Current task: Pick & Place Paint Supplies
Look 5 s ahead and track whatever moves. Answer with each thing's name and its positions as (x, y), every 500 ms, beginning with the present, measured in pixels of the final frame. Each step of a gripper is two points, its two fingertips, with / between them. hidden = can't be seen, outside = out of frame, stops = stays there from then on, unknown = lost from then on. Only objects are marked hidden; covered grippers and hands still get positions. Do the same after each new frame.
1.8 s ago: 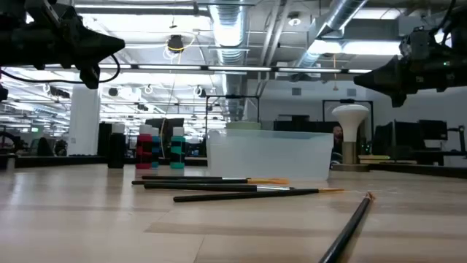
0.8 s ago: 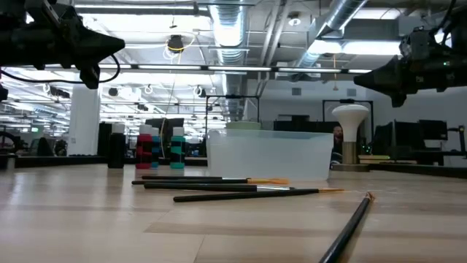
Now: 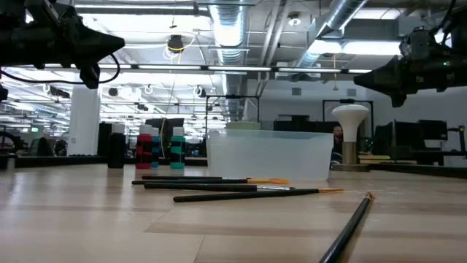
robot's left gripper: (124, 44)/(124, 44) (124, 41)/(124, 41) (124, 40)/(124, 40) (123, 24)/(123, 24) outside (177, 8)/outside (176, 70)/(182, 64) (185, 111)/(188, 108) (184, 126)/(187, 125) (182, 133)/(184, 133) (182, 131)/(184, 131)
robot's right gripper: (353, 81)/(353, 81) (353, 71)/(353, 71) (342, 18)/(340, 29) outside/(288, 4) outside outside outside outside outside stops

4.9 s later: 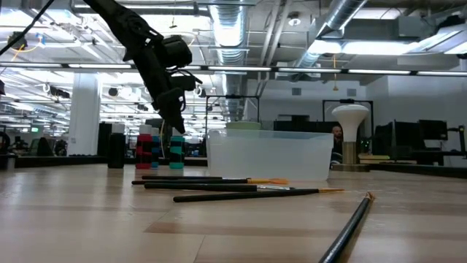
green paint bottle: (177, 148) (201, 108) (244, 51) (279, 104) (284, 127) (290, 137) (289, 141) (289, 144) stops
robot's left gripper: (182, 132)/(184, 133) (197, 84)/(199, 82) (241, 36)/(244, 31) (277, 84)/(281, 81) (288, 114)/(292, 113) (291, 116)/(295, 115) (291, 119)/(295, 118) (291, 124)/(295, 124) (292, 125)/(296, 125) (295, 113)/(302, 113) (217, 64)/(225, 63)

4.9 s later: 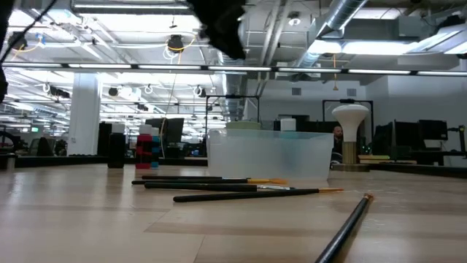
blue paint bottle: (153, 148) (153, 148) (153, 148) (153, 148) (153, 148) (153, 148) (154, 148) (154, 148) (155, 147) (157, 145) (167, 127)
black paintbrush: (345, 230) (339, 230) stops
robot's left gripper: (233, 60)/(241, 60) (164, 104)/(175, 104) (162, 120)/(173, 121) (154, 126)/(165, 127) (151, 129)/(162, 131) (158, 121)/(169, 122) (152, 125)/(164, 125) (149, 130)/(160, 131) (154, 131)/(160, 131) (155, 128)/(160, 128) (162, 109)/(168, 107)

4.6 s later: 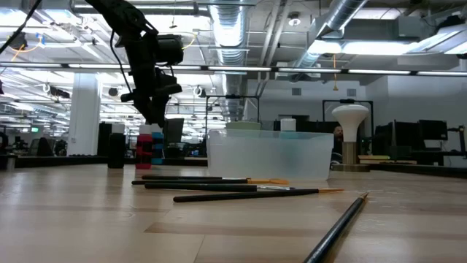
blue paint bottle: (157, 145) (170, 122) (183, 100) (195, 89) (209, 76) (238, 48) (271, 43) (283, 78) (283, 100) stops
robot's left gripper: (156, 126)/(161, 126) (164, 103)/(170, 101) (176, 82)/(181, 79) (185, 75)/(190, 70) (199, 61)/(203, 55) (220, 33)/(224, 25) (261, 17)/(265, 7) (270, 62)/(277, 55) (270, 79)/(277, 72) stops

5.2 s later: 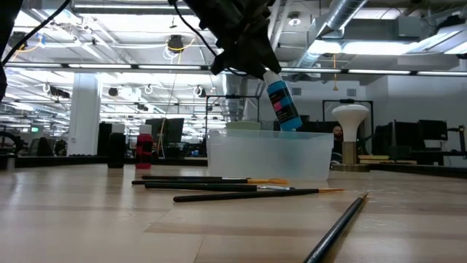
blue paint bottle: (283, 101) (279, 104) (283, 105) (289, 102) (290, 96) (286, 99) (284, 101) (280, 129) (281, 141) (287, 139) (294, 135)
robot's left gripper: (271, 79)/(277, 72) (269, 84)/(275, 78) (271, 85)/(277, 79) (276, 79)/(282, 73) (278, 72)/(284, 67) (275, 75)/(281, 70) (274, 76)/(279, 72) (275, 101)/(280, 98) (276, 113)/(281, 111) (283, 109)/(289, 107) (290, 104)/(297, 100)

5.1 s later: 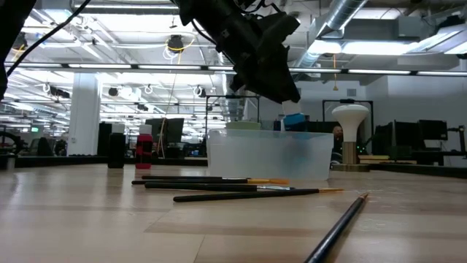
blue paint bottle: (296, 134) (295, 137) (294, 139) (293, 138) (294, 136) (296, 136) (296, 144) stops
robot's left gripper: (290, 103)/(297, 100) (289, 109)/(296, 106) (290, 109)/(297, 106) (291, 108)/(299, 104) (294, 105)/(301, 102) (298, 101)/(306, 97) (297, 97)/(308, 91) (233, 30)/(242, 24) (165, 87)/(170, 85) (159, 109)/(162, 108) (151, 124)/(154, 125)

